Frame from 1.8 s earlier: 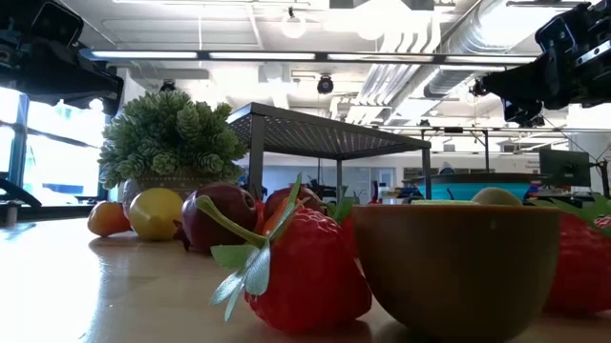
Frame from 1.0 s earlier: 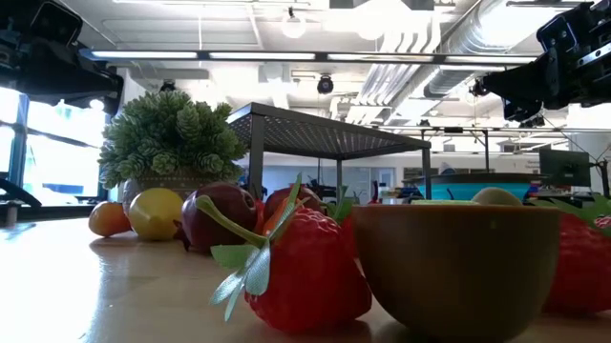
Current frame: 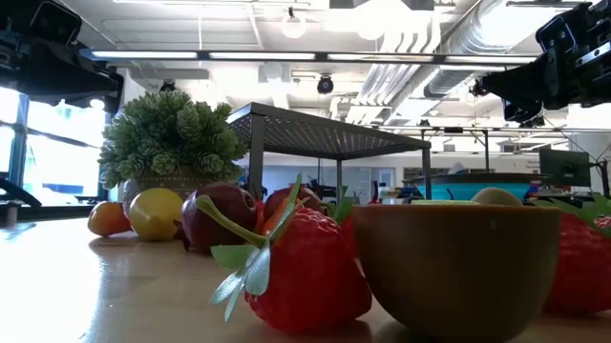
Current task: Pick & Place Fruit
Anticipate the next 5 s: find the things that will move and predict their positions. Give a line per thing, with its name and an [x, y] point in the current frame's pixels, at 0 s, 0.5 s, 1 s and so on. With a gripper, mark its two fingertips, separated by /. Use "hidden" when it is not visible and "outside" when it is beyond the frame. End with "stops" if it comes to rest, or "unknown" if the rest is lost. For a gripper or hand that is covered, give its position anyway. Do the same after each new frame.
robot's right gripper: [482, 84]/[482, 84] [479, 49]/[479, 49] [464, 38]/[464, 38] [438, 50]/[438, 50] [432, 76]/[432, 76] [438, 102]/[438, 102] [469, 126]/[469, 126] [460, 142]/[460, 142] [455, 142]/[459, 141] [445, 141]/[453, 135] [457, 152]/[467, 145]

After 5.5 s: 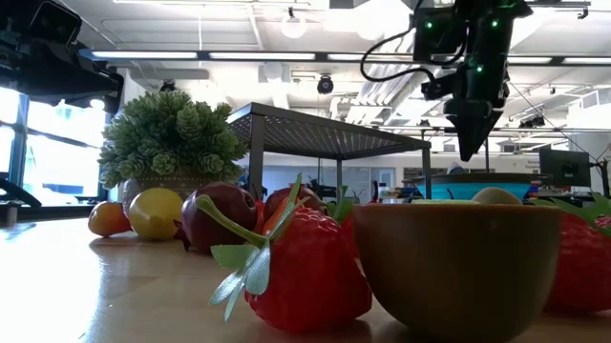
blue collapsible colander: [476, 196] [476, 196] [476, 196] [477, 195] [478, 188] [478, 167] [479, 144] [440, 91] [369, 72] [347, 78] [313, 82]
robot's right gripper: [467, 162]/[476, 153] [476, 191]/[478, 176] [474, 190]/[476, 179] [472, 188]/[473, 183] [473, 180]/[473, 179] [470, 154]/[470, 153] [466, 129]/[467, 128] [425, 72]/[425, 72] [367, 64]/[367, 63] [355, 61]/[355, 61] [333, 73]/[333, 72]

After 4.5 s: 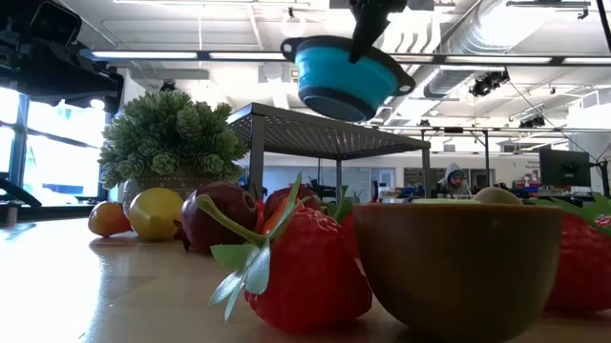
blue collapsible colander: [347, 78] [313, 82] [302, 77] [303, 80] [306, 93] [305, 97] stops
robot's right gripper: [355, 61]/[355, 61] [333, 73]/[333, 72] [324, 67]/[324, 67] [331, 73]/[330, 72] [334, 90]/[334, 89] [328, 91]/[326, 89] [330, 89]/[321, 82] [348, 63]/[341, 54] [386, 20]/[385, 23] [421, 9]/[419, 12] [420, 8]/[420, 9]

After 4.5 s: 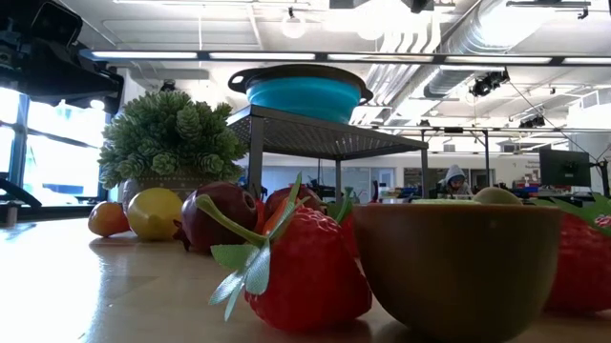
robot's right gripper: [421, 9]/[419, 12] [420, 8]/[420, 9] [394, 31]/[394, 32] [401, 61]/[401, 61] [467, 69]/[467, 69] [574, 71]/[574, 72] outside outside outside outside outside

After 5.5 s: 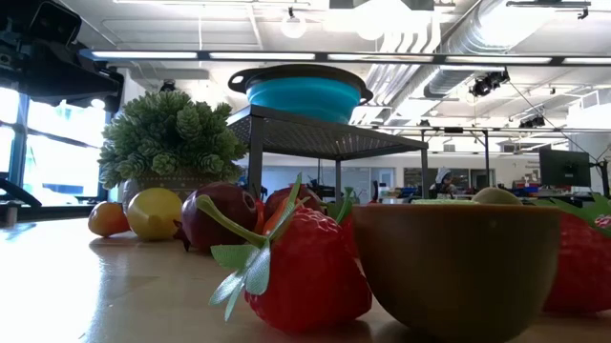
black-handled knife: hidden hidden hidden hidden hidden hidden [565, 130] [521, 85] [470, 79] [426, 50] [399, 32]
robot's right gripper: outside outside outside outside outside outside outside outside [496, 81]/[500, 86] [424, 31]/[428, 35] [413, 61]/[418, 64]

